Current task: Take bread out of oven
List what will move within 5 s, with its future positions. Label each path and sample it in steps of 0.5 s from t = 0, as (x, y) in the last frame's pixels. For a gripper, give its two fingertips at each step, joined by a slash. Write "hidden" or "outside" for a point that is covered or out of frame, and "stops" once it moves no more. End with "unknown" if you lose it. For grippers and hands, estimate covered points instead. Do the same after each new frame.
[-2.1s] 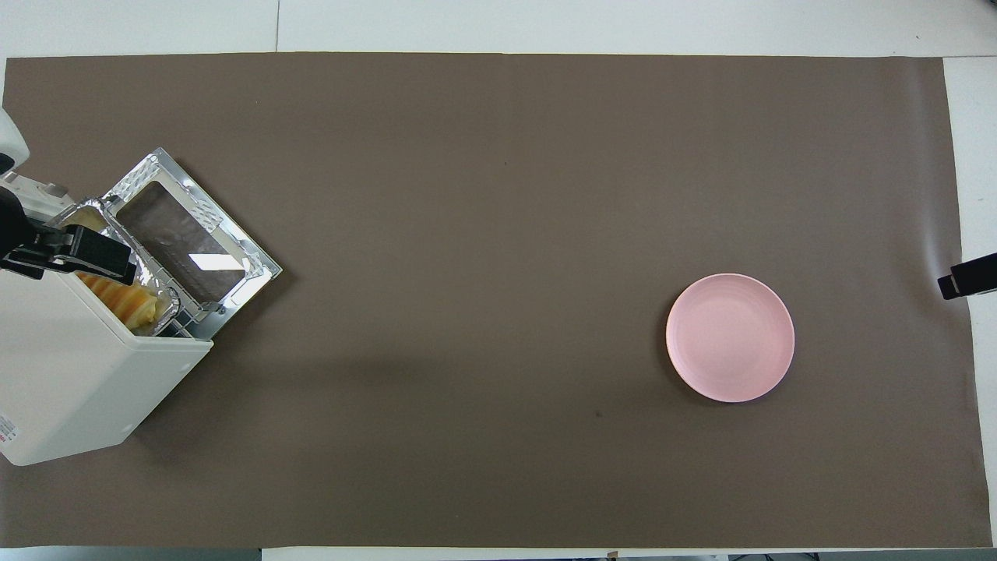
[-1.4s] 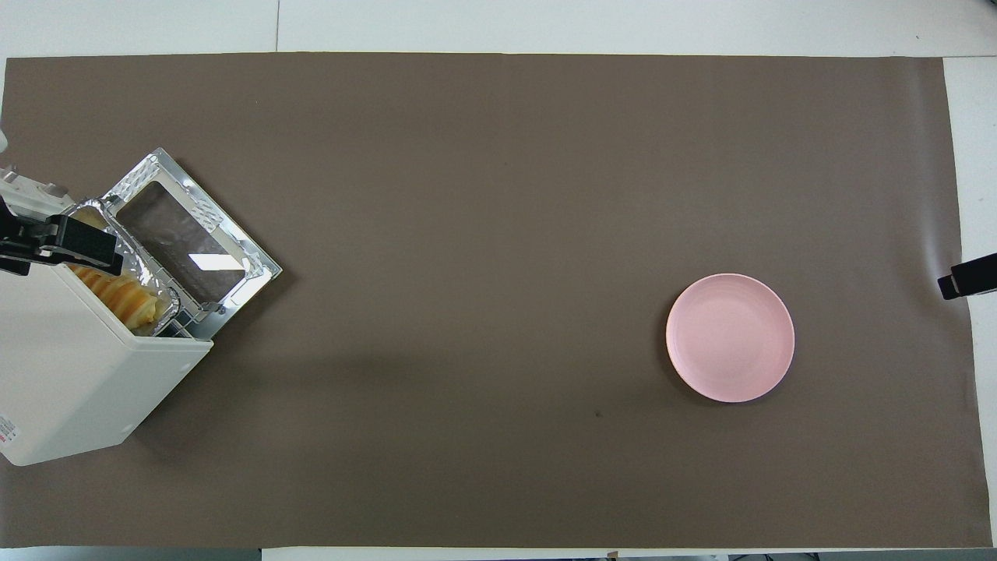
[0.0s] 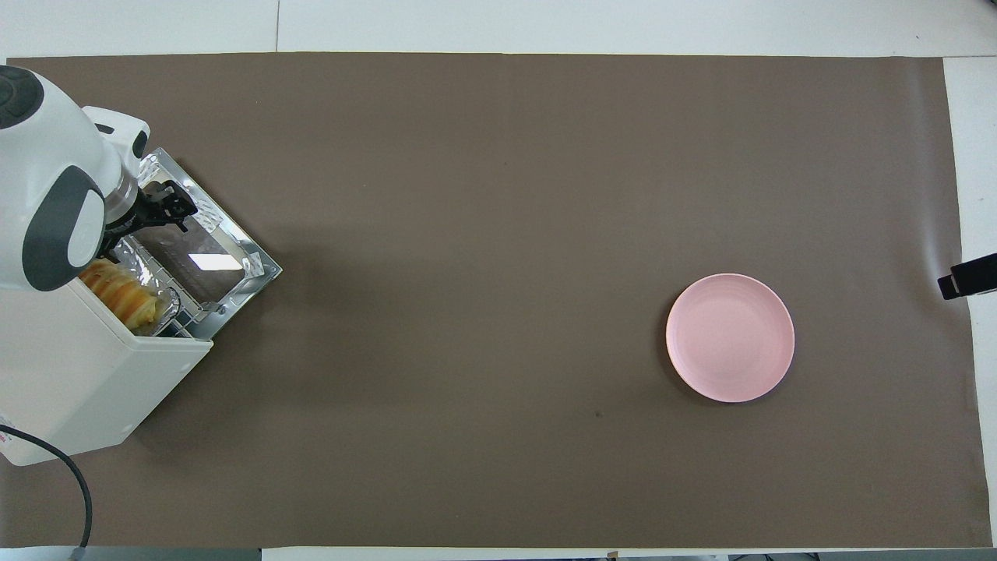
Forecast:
foil tray: (111, 273) (114, 271) (163, 246) (354, 250) (491, 265) stops
golden bread loaf: (112, 290) (115, 287) (168, 244) hidden hidden hidden (483, 270) stops
robot's left gripper: (175, 224)/(112, 254) (189, 245)/(147, 267) (204, 222)/(202, 222) (424, 212)/(423, 212) (531, 269)/(530, 269) (505, 224)/(460, 229) (255, 195)/(176, 212) (146, 274)/(55, 288) stops
robot's right gripper: outside/(949, 287) outside/(949, 287) outside/(949, 287) outside/(949, 287) outside/(949, 287) outside/(949, 287) outside/(951, 290) (953, 270)/(866, 284) (704, 261)/(632, 262) (584, 267)/(526, 260) (566, 258)/(513, 249)

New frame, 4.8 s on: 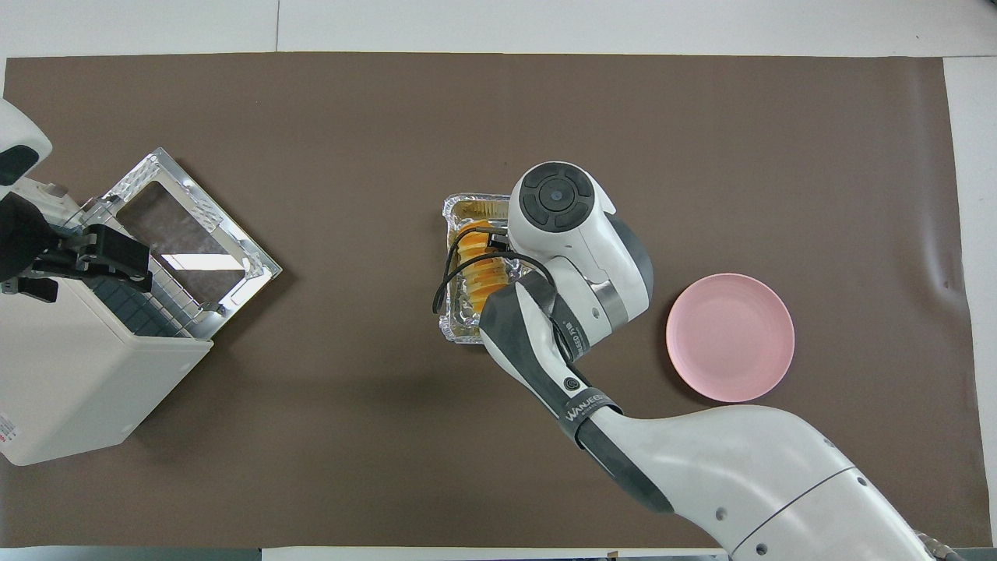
foil tray: (489, 270) (489, 268) (489, 260) (568, 195) (654, 179) (685, 173) (696, 173) stops
golden bread loaf: (483, 270) (483, 268) (484, 263) (560, 200) (641, 184) (671, 178) (681, 178) stops
robot's right gripper: (565, 260)/(510, 251) (550, 255)/(521, 250) (535, 244)/(534, 244) (614, 181)/(613, 181) (697, 154)/(696, 154) (718, 150)/(717, 150) (734, 150)/(719, 151) (750, 152)/(693, 156) (725, 174)/(670, 180) (724, 169)/(670, 173) (697, 168)/(679, 167)

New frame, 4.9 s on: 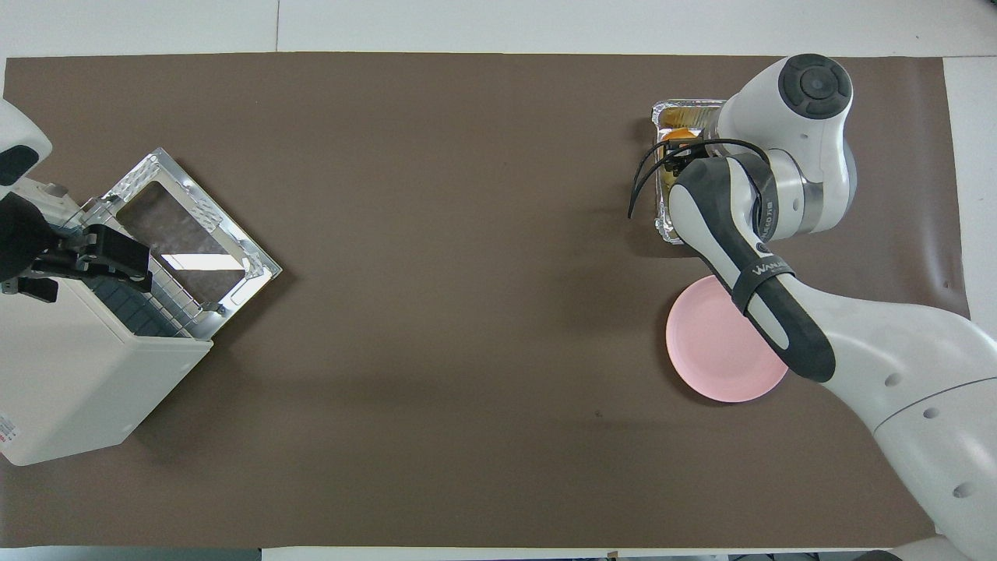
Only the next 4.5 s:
golden bread loaf: (687, 176) (690, 177) (717, 190) (736, 215) (728, 300) (712, 332) stops
robot's right gripper: (704, 169)/(677, 168) (692, 168)/(688, 167) (712, 166)/(707, 166) (743, 227)/(738, 227) (735, 316)/(730, 316) (713, 331)/(707, 331) (743, 318)/(692, 317) (858, 251)/(785, 257) (955, 276)/(872, 293) (971, 272)/(888, 287)

